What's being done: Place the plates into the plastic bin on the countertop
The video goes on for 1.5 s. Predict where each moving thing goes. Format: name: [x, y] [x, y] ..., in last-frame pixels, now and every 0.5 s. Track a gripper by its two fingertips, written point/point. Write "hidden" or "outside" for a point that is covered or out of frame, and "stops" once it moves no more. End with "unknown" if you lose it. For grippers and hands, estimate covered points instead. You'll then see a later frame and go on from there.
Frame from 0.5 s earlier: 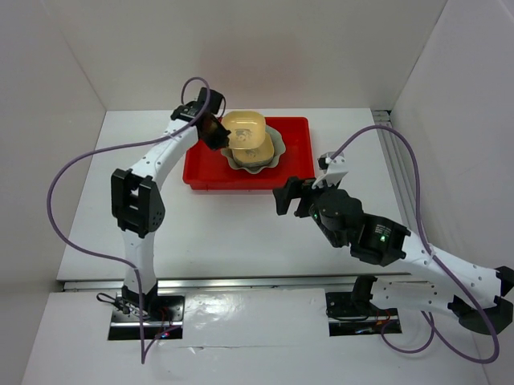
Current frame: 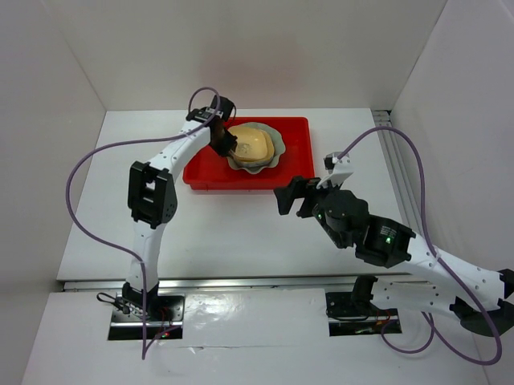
robot's left gripper: [229, 155]/[233, 151] [237, 153]/[252, 139] [190, 161]/[217, 147] [134, 214]/[163, 208]
robot's right gripper: [276, 187]/[305, 185] [276, 187]/[306, 184] [287, 181]/[319, 180] [310, 182]/[343, 180]

